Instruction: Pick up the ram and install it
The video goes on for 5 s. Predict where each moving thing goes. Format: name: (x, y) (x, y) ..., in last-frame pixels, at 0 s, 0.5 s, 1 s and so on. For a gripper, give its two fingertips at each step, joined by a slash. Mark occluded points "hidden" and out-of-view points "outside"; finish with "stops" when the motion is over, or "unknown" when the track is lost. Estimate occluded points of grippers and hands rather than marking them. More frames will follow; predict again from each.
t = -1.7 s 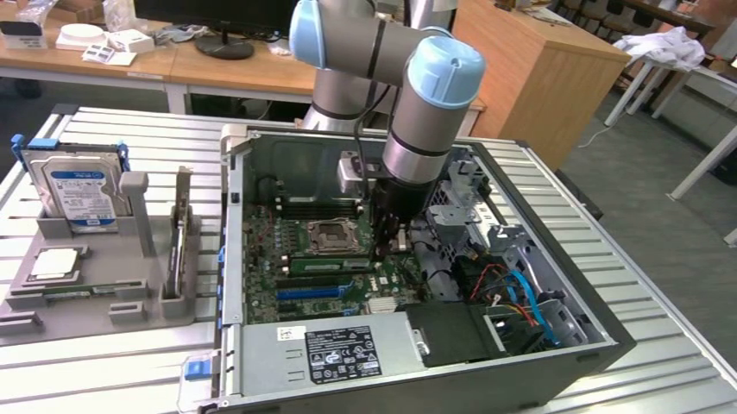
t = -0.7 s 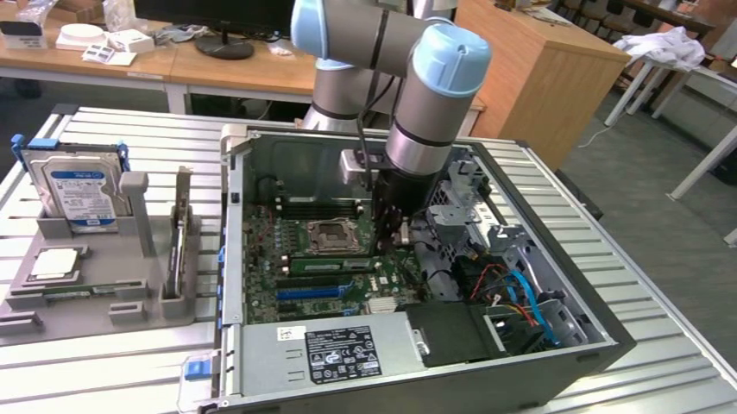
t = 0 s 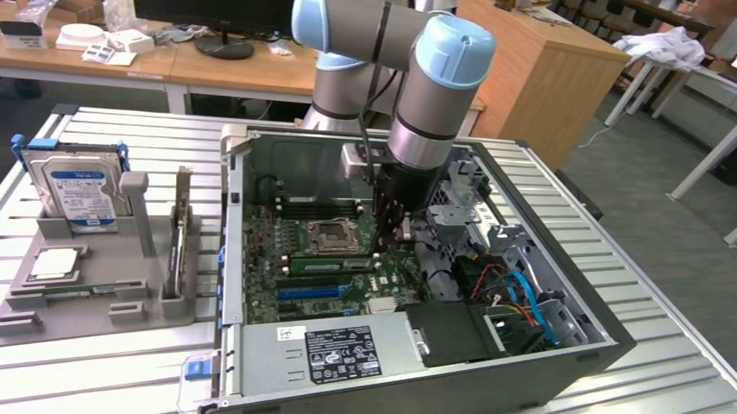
gripper: (378, 250)/(378, 250) (379, 248)/(379, 248) (379, 247)/(379, 248) (375, 248)/(375, 248) (364, 248)/(365, 248) (355, 248)/(355, 248) (347, 248)/(347, 249) (340, 249)/(340, 249) (333, 249)/(333, 249) (329, 249)/(329, 249) (324, 249)/(324, 249)

